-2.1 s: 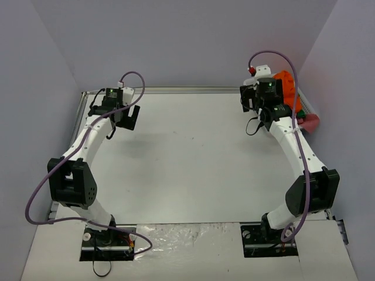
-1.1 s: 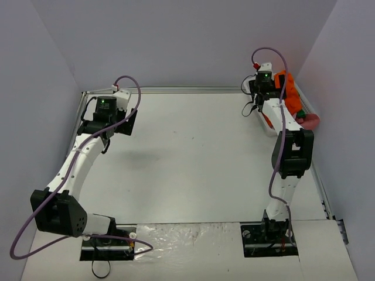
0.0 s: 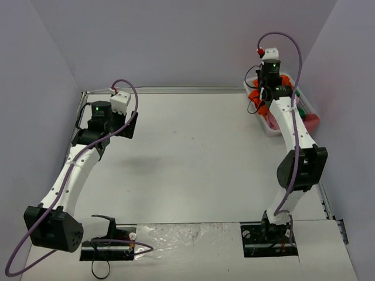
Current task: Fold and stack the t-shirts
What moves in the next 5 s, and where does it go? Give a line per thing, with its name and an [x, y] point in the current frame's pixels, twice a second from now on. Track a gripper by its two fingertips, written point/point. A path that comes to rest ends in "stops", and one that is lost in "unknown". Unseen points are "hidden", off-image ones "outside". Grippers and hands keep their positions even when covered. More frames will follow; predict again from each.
orange t-shirt: [270, 95] [208, 128] [192, 141] [191, 143] [191, 143] [191, 143] [188, 143] [194, 131] [201, 133] stops
robot's left gripper: [109, 120]/[132, 127] [110, 120]/[132, 127] [114, 120]/[135, 127] [108, 121]/[130, 127] [100, 123]/[123, 127] [101, 124]/[124, 129] [102, 125]/[125, 129] [104, 125]/[127, 130] [124, 130]/[144, 137] [171, 147]/[181, 163] [181, 143]/[190, 158]
robot's right gripper: [267, 84]/[269, 84] [226, 88]/[248, 75] [222, 112]/[239, 100] [201, 160]/[206, 149] [199, 174]/[203, 162] [195, 169]/[200, 157] [200, 152]/[201, 151] [234, 107]/[235, 106] [238, 111]/[239, 111] [244, 114]/[245, 113] [245, 115]/[246, 114]

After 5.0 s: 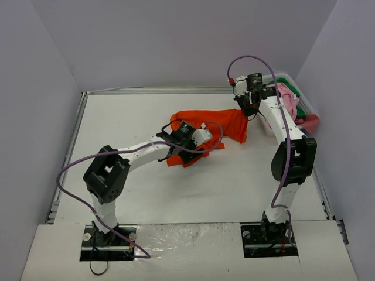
orange t-shirt: [203, 133] [203, 134] [201, 133] [199, 133] [197, 132] [203, 131] [210, 130] [209, 133] [204, 143] [197, 142] [191, 134]
robot's left gripper: [182, 143]/[191, 158] [189, 145]/[196, 159] [190, 151]/[191, 153] [159, 114]/[161, 115] [125, 108]/[127, 109] [125, 119]/[127, 120] [122, 113]/[124, 114] [125, 114]/[127, 115] [130, 141]/[132, 142] [123, 128]/[124, 129] [107, 118]/[125, 125]
robot's right gripper: [245, 115]/[246, 114] [246, 118]/[248, 117] [247, 120]/[249, 119] [254, 116]/[255, 115] [259, 106]/[261, 105] [264, 104]/[266, 104] [278, 89]/[280, 88] [264, 88]/[266, 87] [245, 109]/[246, 108] [238, 105]/[239, 104] [235, 102]/[236, 101]

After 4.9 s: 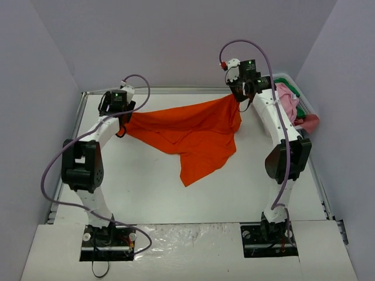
robot's left gripper: [106, 110]/[122, 115] [116, 114]/[134, 122] [167, 132]/[174, 144] [168, 136]/[173, 147] [170, 137]/[174, 146] [171, 133]/[175, 143] [172, 135]/[176, 144] [173, 137]/[176, 142] [173, 139]/[174, 141] [172, 135]/[173, 137] [154, 113]/[155, 114]
robot's right gripper: [236, 97]/[238, 97] [233, 105]/[235, 104] [232, 110]/[233, 110] [232, 112]/[234, 111] [232, 112]/[234, 112] [232, 113]/[234, 112] [233, 113]/[234, 112] [233, 113]/[234, 112] [233, 116]/[234, 115] [233, 116]/[235, 115] [234, 110]/[236, 109]

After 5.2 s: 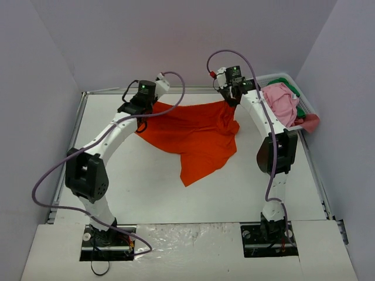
orange t-shirt: [190, 135] [185, 147] stops
robot's left gripper: [138, 99]/[139, 100] [121, 111]/[123, 113] [119, 112]/[120, 113] [119, 113]/[121, 114] [121, 114]/[123, 115] [121, 114]/[123, 115] [121, 115]/[123, 116] [121, 115]/[123, 116] stops
robot's right gripper: [231, 103]/[232, 103] [193, 139]/[194, 137] [206, 137]/[210, 132] [212, 139]/[213, 138] [212, 146]/[214, 143] [210, 142]/[215, 135] [210, 144]/[215, 138] [212, 141]/[213, 139] [214, 134]/[215, 133] [216, 139]/[217, 138] [213, 138]/[217, 133]

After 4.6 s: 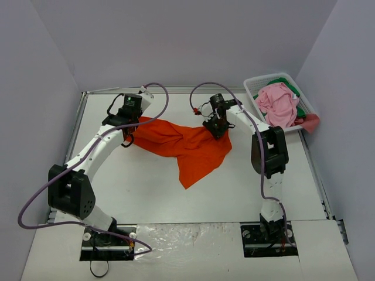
orange t-shirt: [185, 146] [185, 146] [185, 146] [185, 146] [185, 146] [185, 146] [182, 129] [193, 114] [192, 136] [189, 140] [187, 82]
robot's left gripper: [121, 116]/[123, 117] [120, 118]/[122, 119] [120, 118]/[122, 119] [120, 118]/[122, 119] [120, 118]/[122, 119] [120, 118]/[122, 119] [115, 94]/[117, 94] [93, 98]/[95, 99] [90, 96]/[93, 97] [119, 94]/[120, 95] [89, 77]/[92, 78]
robot's right gripper: [216, 140]/[217, 138] [213, 137]/[216, 133] [212, 138]/[215, 135] [211, 140]/[215, 136] [212, 140]/[213, 139] [215, 134]/[216, 133] [228, 91]/[229, 90] [270, 83]/[272, 82] [284, 75]/[286, 74] [247, 77]/[249, 77] [267, 66]/[269, 65]

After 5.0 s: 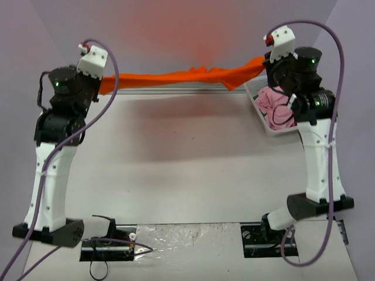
orange t-shirt: [186, 78] [190, 128] [192, 145] [192, 145] [192, 145] [191, 145] [190, 139] [189, 133] stops
robot's left gripper: [89, 78]/[92, 79] [106, 151]/[118, 166] [119, 132]/[125, 139] [133, 137]/[134, 137] [135, 134]/[136, 135] [134, 133]/[136, 134] [133, 118]/[134, 118] [130, 111]/[132, 112] [133, 102]/[135, 103] [115, 127]/[119, 130] [121, 153]/[125, 158]
robot's right gripper: [267, 67]/[269, 66] [257, 138]/[276, 126] [248, 114]/[250, 113] [232, 116]/[234, 115] [228, 123]/[229, 122] [226, 123]/[227, 122] [224, 111]/[225, 110] [227, 102]/[228, 102] [222, 100]/[233, 95] [232, 112]/[247, 103] [242, 145]/[257, 134]

